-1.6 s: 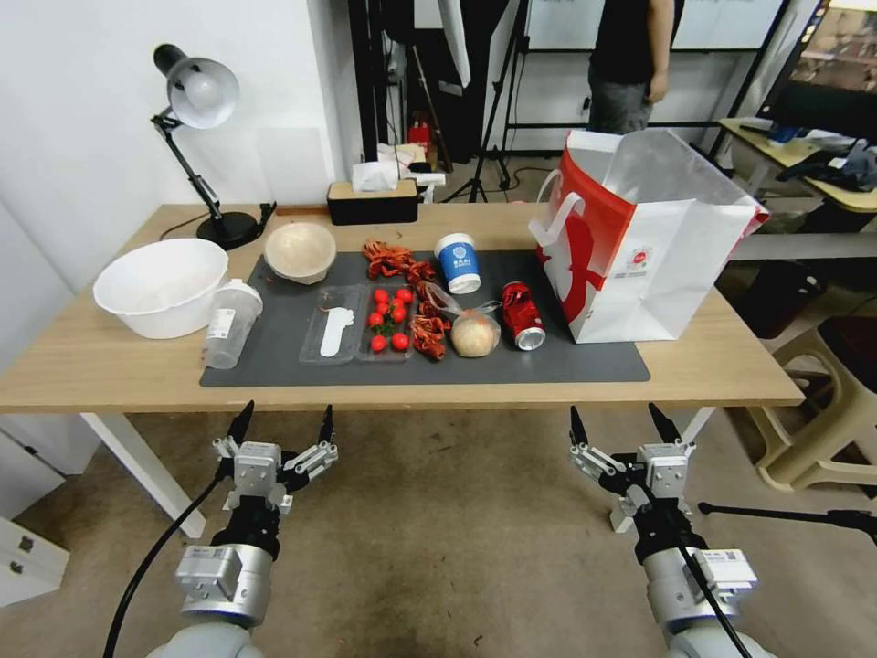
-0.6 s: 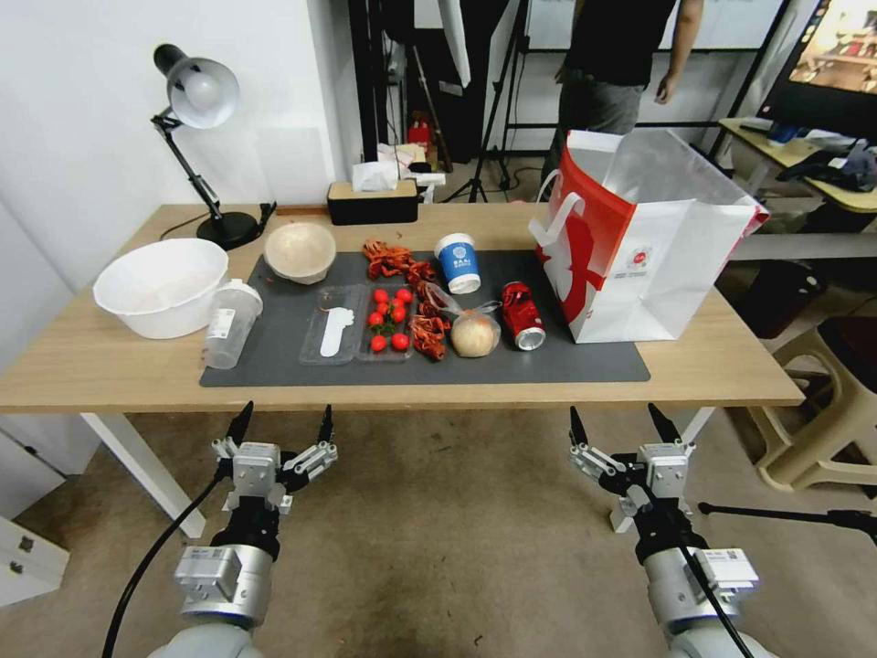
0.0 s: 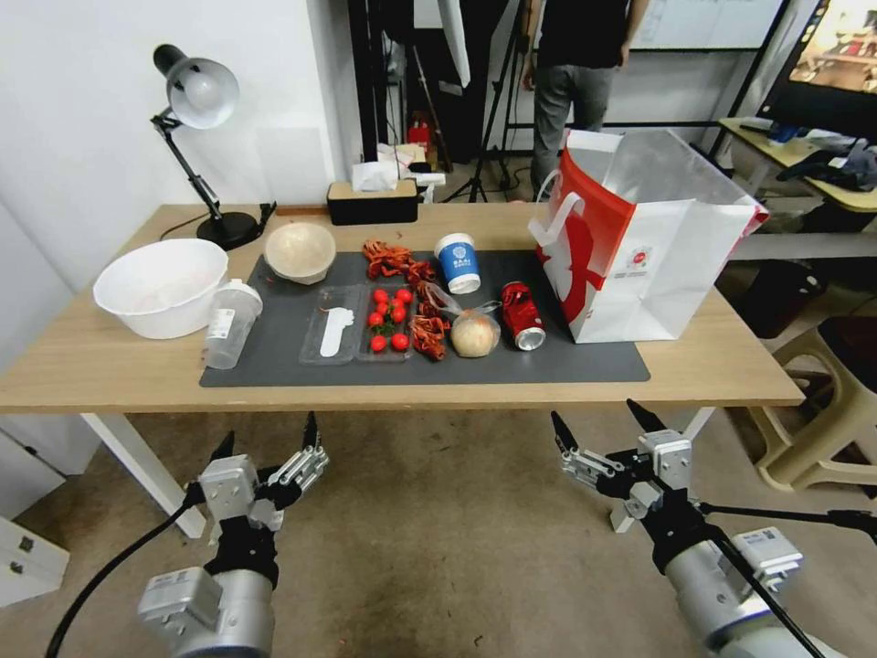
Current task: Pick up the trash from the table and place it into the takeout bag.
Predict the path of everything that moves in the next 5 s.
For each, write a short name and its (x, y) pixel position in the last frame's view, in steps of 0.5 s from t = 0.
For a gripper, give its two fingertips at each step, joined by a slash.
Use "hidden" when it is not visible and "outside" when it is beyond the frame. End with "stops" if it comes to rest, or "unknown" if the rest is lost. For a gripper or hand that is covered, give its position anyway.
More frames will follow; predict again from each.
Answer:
red soda can: (522, 315) (522, 315) (522, 315) (522, 315) (522, 315) (522, 315) (522, 315) (522, 312) (532, 264) (584, 123) hidden
robot's left gripper: (235, 435)/(312, 414) (238, 444)/(313, 421) (234, 441)/(309, 418) (233, 446)/(308, 422) (225, 450)/(300, 425) (223, 451)/(298, 425) (225, 454)/(300, 428) (224, 453)/(299, 427) (219, 449)/(295, 423) (215, 450)/(291, 423) (209, 455)/(287, 427)
robot's right gripper: (629, 399)/(555, 410) (629, 405)/(558, 414) (610, 379)/(544, 390) (571, 297)/(517, 305) (537, 279)/(484, 284) (551, 302)/(498, 305) (550, 311)/(497, 313) (536, 317)/(506, 317) (523, 272)/(498, 275) (649, 109)/(618, 110) (673, 136)/(613, 136)

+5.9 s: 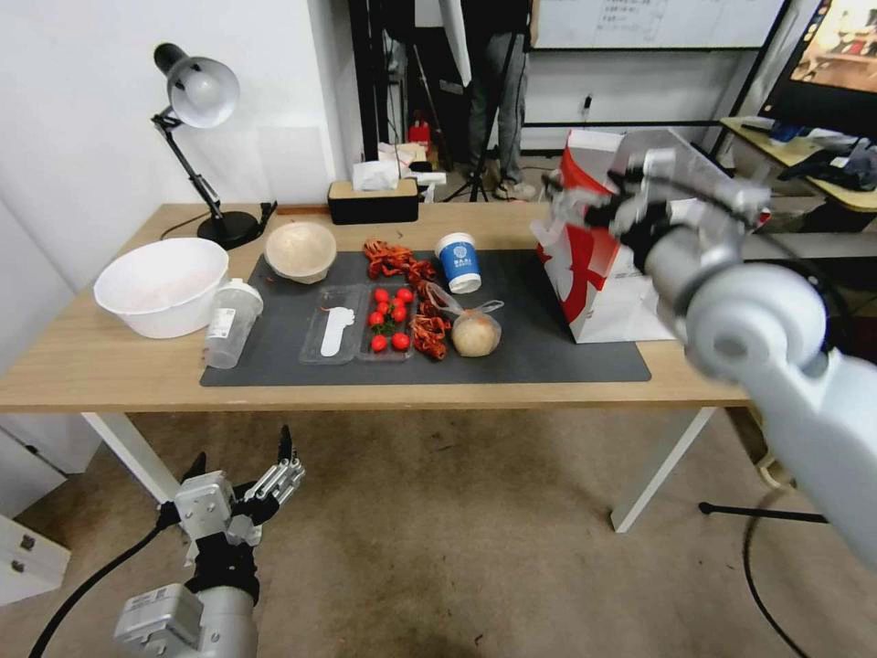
bun in clear plastic bag: (471, 328) (471, 328) (471, 328) (471, 328) (471, 328) (471, 328) (470, 327) (468, 327) (474, 322) (523, 239) (618, 140)
robot's right gripper: (610, 170)/(546, 174) (603, 260)/(540, 271) (623, 382)/(557, 390) (619, 393)/(556, 399) (567, 338)/(511, 345) (509, 305)/(456, 318) (496, 313)/(446, 328) (492, 327)/(445, 341) (486, 325)/(462, 332) (518, 252)/(512, 254) (658, 109)/(650, 110)

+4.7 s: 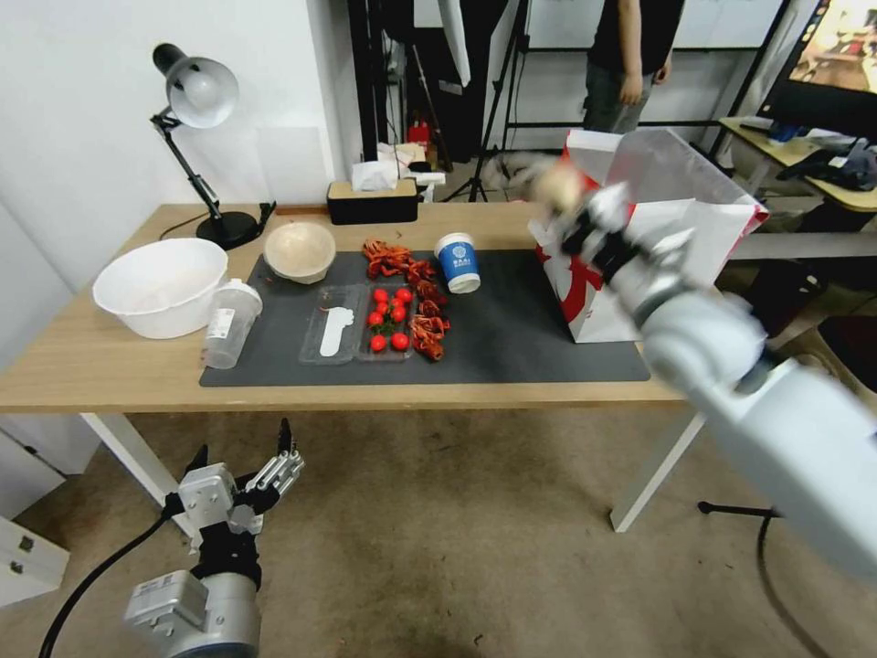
bun in clear plastic bag: (554, 185) (660, 110) (663, 130) hidden hidden hidden hidden hidden hidden hidden hidden
robot's right gripper: (572, 174)/(565, 176) (676, 121)/(654, 125) (707, 127)/(644, 139) (694, 138)/(620, 150) (635, 153)/(566, 164) (644, 292)/(575, 304) (645, 393)/(577, 400) (625, 397)/(558, 404) (571, 337)/(512, 346) (521, 254)/(467, 263) (489, 208)/(438, 216)

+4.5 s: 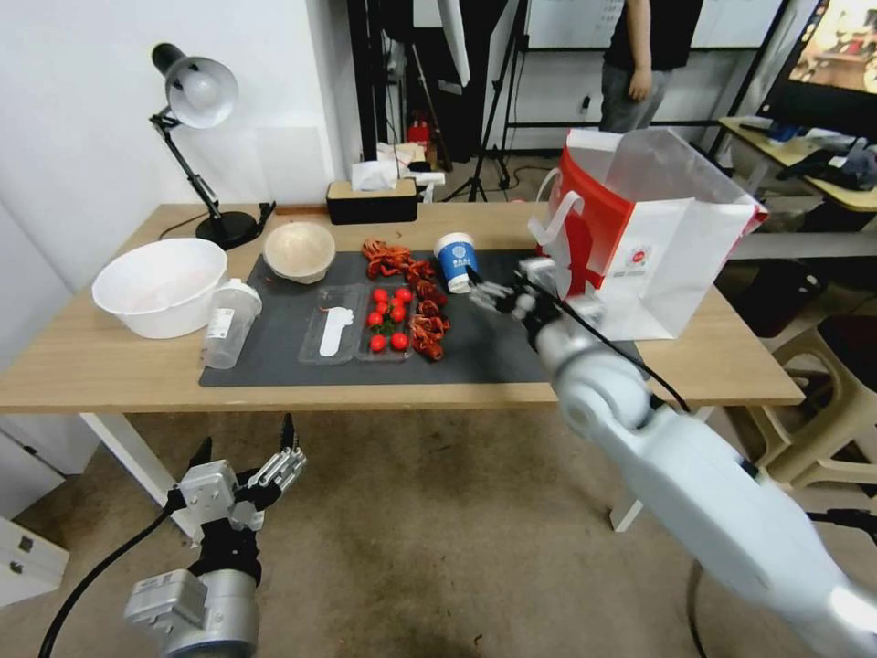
blue and white paper cup: (458, 263) (458, 263) (458, 263) (457, 263) (479, 223) (534, 125) (596, 103) (648, 125) hidden hidden hidden
robot's right gripper: (521, 254)/(467, 263) (489, 208)/(438, 216) (489, 231)/(441, 240) (489, 263)/(449, 270) (473, 269)/(457, 271) (500, 142)/(493, 143) (654, 132)/(646, 132) (682, 141)/(640, 145) (690, 136)/(616, 143) (632, 138)/(561, 146) (671, 309)/(599, 318)

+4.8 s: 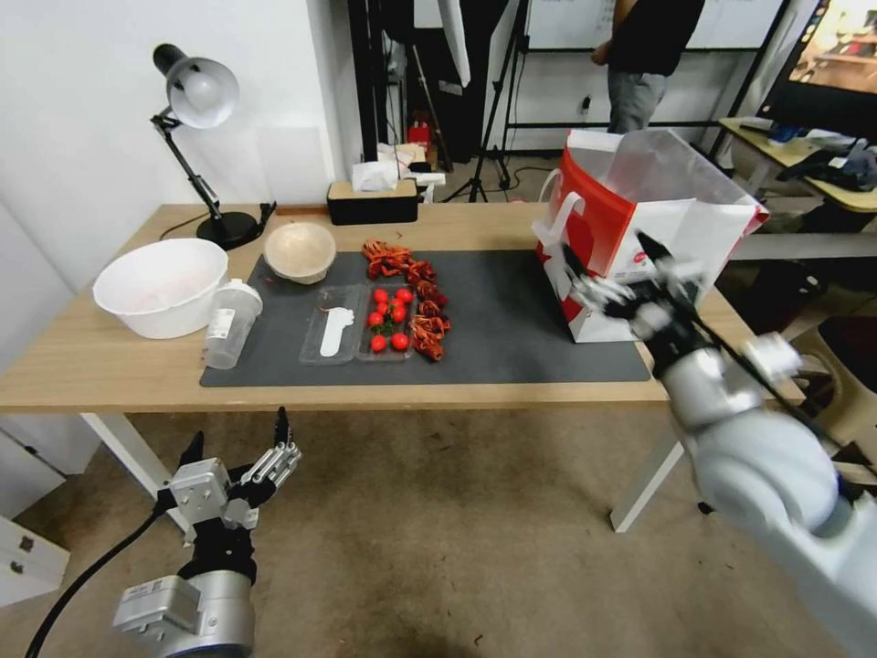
clear plastic cup with lid: (232, 324) (232, 324) (232, 324) (232, 324) (232, 324) (232, 324) (232, 324) (238, 314) (254, 289) (344, 200) (531, 97)
robot's left gripper: (204, 433)/(282, 409) (218, 432)/(294, 410) (218, 430)/(293, 409) (194, 384)/(268, 368) (168, 312)/(236, 304) (187, 319)/(246, 312) (196, 327)/(253, 319) (212, 338)/(261, 327) (234, 323)/(257, 317) (344, 204)/(349, 204) (535, 104)/(537, 105)
robot's right gripper: (635, 224)/(563, 237) (661, 377)/(594, 381) (646, 396)/(580, 399) (636, 399)/(571, 402) (616, 391)/(552, 397) (622, 398)/(557, 404) (621, 400)/(556, 406) (624, 401)/(559, 408) (618, 407)/(554, 413) (629, 404)/(562, 410) (647, 410)/(577, 414)

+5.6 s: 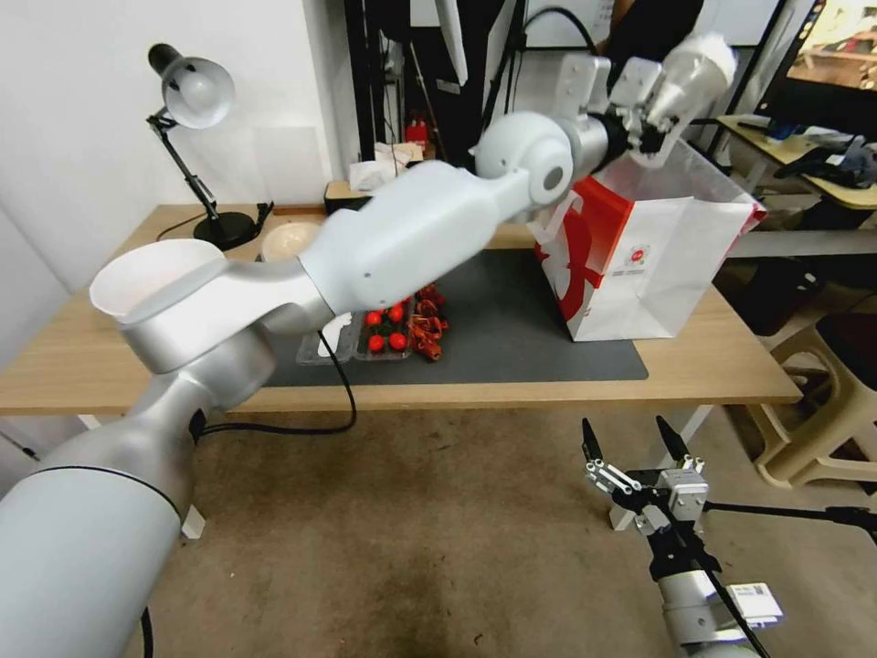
robot's left gripper: (678, 119)/(679, 119) (650, 126)/(681, 134) (550, 135)/(611, 150) (407, 190)/(465, 209) (233, 298)/(304, 300) (202, 374)/(275, 367) (237, 302)/(301, 302) (289, 282)/(330, 248) (307, 289)/(339, 250) (299, 285)/(327, 247) (304, 281)/(318, 261)
robot's right gripper: (660, 416)/(588, 418) (657, 422)/(586, 424) (652, 419)/(581, 422) (648, 416)/(578, 419) (643, 415)/(573, 418) (650, 416)/(579, 419) (637, 414)/(566, 419) (643, 417)/(570, 421) (650, 419)/(575, 423) stops

